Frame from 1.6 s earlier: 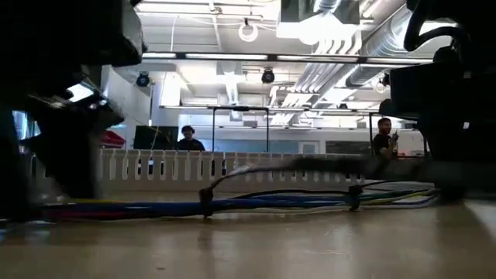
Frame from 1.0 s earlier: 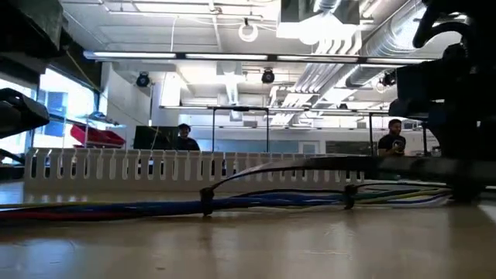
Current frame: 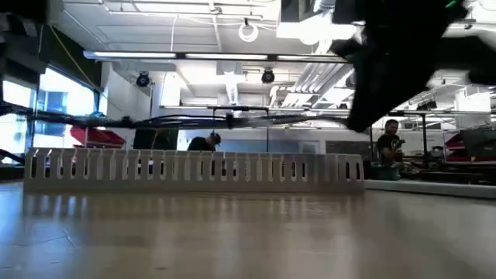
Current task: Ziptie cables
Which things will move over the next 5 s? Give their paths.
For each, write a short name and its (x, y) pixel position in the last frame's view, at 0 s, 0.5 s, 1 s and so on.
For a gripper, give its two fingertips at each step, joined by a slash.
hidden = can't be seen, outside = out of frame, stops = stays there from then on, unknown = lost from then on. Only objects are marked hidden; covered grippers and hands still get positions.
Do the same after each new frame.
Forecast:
multicolored cable bundle with zip ties: (174, 122) (181, 145) (187, 168) (198, 174) (203, 176) (203, 178) (203, 178) (201, 179) stops
gray slotted wire duct: (194, 170) (197, 170) (200, 170) (218, 167) (229, 168) (229, 171) (229, 171) (226, 172) stops
left gripper: (6, 113)/(15, 113) (4, 140)/(14, 139) (2, 166)/(12, 165) (27, 138)/(36, 134) (57, 106)/(67, 100) (36, 137)/(50, 128) (33, 191)/(51, 177) (54, 187)/(60, 181) (52, 172)/(59, 167) (47, 144)/(55, 141) (65, 127)/(73, 124)
right gripper: (358, 133)/(349, 127) (361, 150)/(352, 146) (363, 168)/(355, 165) (384, 166)/(372, 164) (400, 161)/(386, 158) (429, 181)/(413, 175) (425, 184)/(406, 178) (393, 174)/(390, 168) (393, 163)/(387, 158) (412, 148)/(406, 144) (409, 160)/(404, 155)

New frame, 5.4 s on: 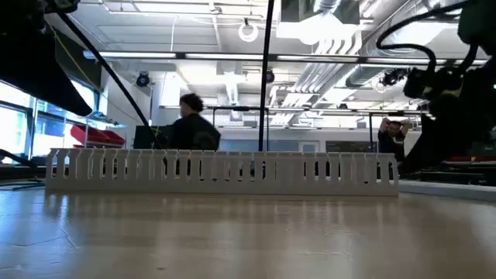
long gray duct cover: (443, 188) (443, 188) (445, 188) (434, 148) (320, 115) (247, 103) (235, 123) (223, 143) (221, 135) (221, 138) (224, 149)
left gripper: (84, 116)/(92, 112) (85, 116)/(93, 112) (91, 110)/(100, 104) (107, 100)/(117, 94) (107, 49)/(117, 40) (103, 36)/(112, 26) (93, 80)/(103, 73) (84, 125)/(93, 119) (85, 125)/(93, 120) (84, 130)/(92, 124) (82, 136)/(89, 131)
right gripper: (403, 175)/(398, 168) (402, 194)/(397, 184) (406, 192)/(399, 186) (393, 151)/(399, 160) (321, 117)/(330, 123) (272, 105)/(282, 109) (257, 124)/(266, 128) (242, 143)/(250, 148) (243, 135)/(246, 143) (240, 128)/(240, 133) (234, 123)/(232, 121)

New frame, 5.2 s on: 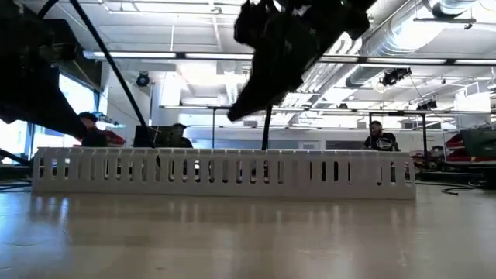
long gray duct cover: (225, 153) (226, 153) (226, 153) (224, 141) (274, 127) (307, 150) (274, 182) (322, 212) (329, 215) (329, 215) (318, 205)
left gripper: (81, 139)/(88, 133) (84, 135)/(91, 129) (99, 120)/(106, 113) (94, 68)/(101, 62) (74, 11)/(81, 4) outside outside (162, 85)/(168, 73) (205, 114)/(213, 99) (249, 107)/(260, 91) (295, 57)/(305, 41)
right gripper: (232, 121)/(229, 115) (283, 147)/(263, 141) (298, 154)/(288, 148) (303, 135)/(298, 128) (335, 97)/(323, 92) (377, 96)/(355, 76) (388, 101)/(359, 84) (425, 84)/(379, 101) outside outside outside

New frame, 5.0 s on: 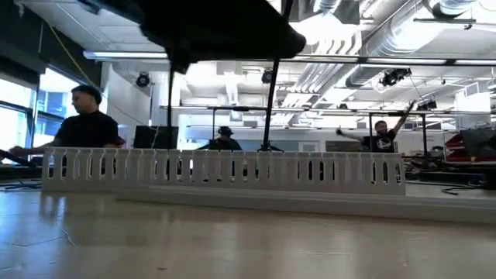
long gray duct cover: (318, 205) (296, 206) (275, 208) (274, 209) (275, 180) (278, 140) (275, 136) (278, 141) (246, 151) (249, 185) (267, 209)
left gripper: (295, 57)/(305, 41) (320, 110)/(205, 116) (345, 163)/(105, 191) (339, 221)/(323, 198) (340, 183)/(318, 176) (339, 129)/(315, 139) (344, 120)/(319, 131) (334, 69)/(291, 89) outside (214, 98)/(223, 87) (214, 81)/(227, 63)
right gripper: outside outside outside outside outside outside (474, 164)/(412, 121) (459, 198)/(416, 97) (482, 189)/(400, 139) (473, 177)/(397, 184) (436, 132)/(379, 154)

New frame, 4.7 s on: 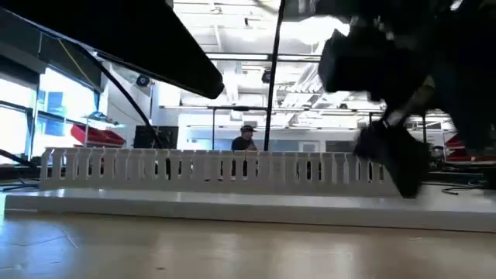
long gray duct cover: (267, 209) (267, 209) (265, 209) (274, 203) (250, 119) (221, 87) (215, 124) (220, 130) (218, 128) (218, 129) (219, 133)
left gripper: (214, 98)/(223, 87) (214, 70)/(229, 47) (214, 71)/(230, 49) (147, 30)/(159, 16) outside outside (88, 66)/(96, 60) (86, 86)/(94, 80) (85, 96)/(93, 90) (84, 99)/(92, 93) (81, 111)/(89, 105)
right gripper: (473, 167)/(409, 195) (411, 109)/(358, 126) (350, 223)/(332, 198) (362, 215)/(342, 187) (302, 124)/(301, 120) (246, 86)/(257, 96) (237, 124)/(245, 129) (237, 131)/(243, 135) (235, 127)/(241, 134) (235, 129)/(241, 136) (241, 132)/(245, 140)

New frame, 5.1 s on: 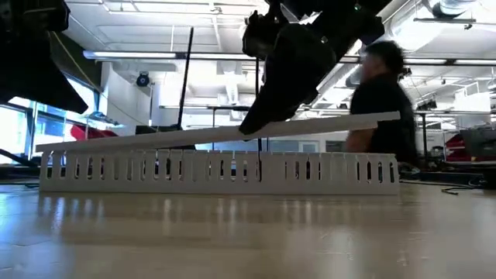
multicolored cable bundle with zip ties: (199, 179) (199, 179) (199, 179) (200, 179) (202, 179) (201, 178) (203, 177) (204, 177) (207, 177) (218, 177) (215, 177)
gray slotted wire duct: (219, 172) (219, 172) (220, 172) (221, 172) (223, 172) (222, 171) (223, 170) (223, 170) (226, 170) (238, 170) (236, 170)
long gray duct cover: (219, 133) (219, 133) (219, 134) (222, 140) (224, 146) (222, 146) (223, 151) (224, 154) (227, 154) (239, 154) (237, 154)
left gripper: (81, 114)/(88, 108) (83, 114)/(91, 108) (83, 126)/(91, 120) (83, 142)/(90, 139) (86, 144)/(93, 141) (88, 145)/(95, 142) (114, 121)/(121, 115) (160, 118)/(166, 111) (201, 151)/(208, 147) (210, 152)/(216, 148) (208, 151)/(215, 148)
right gripper: (243, 133)/(246, 140) (242, 132)/(245, 140) (242, 135)/(245, 141) (245, 143)/(247, 144) (251, 149)/(251, 145) (255, 151)/(250, 139) (254, 157)/(250, 145) (253, 161)/(250, 148) (253, 161)/(250, 150) (261, 158)/(258, 147) (292, 95)/(288, 92)

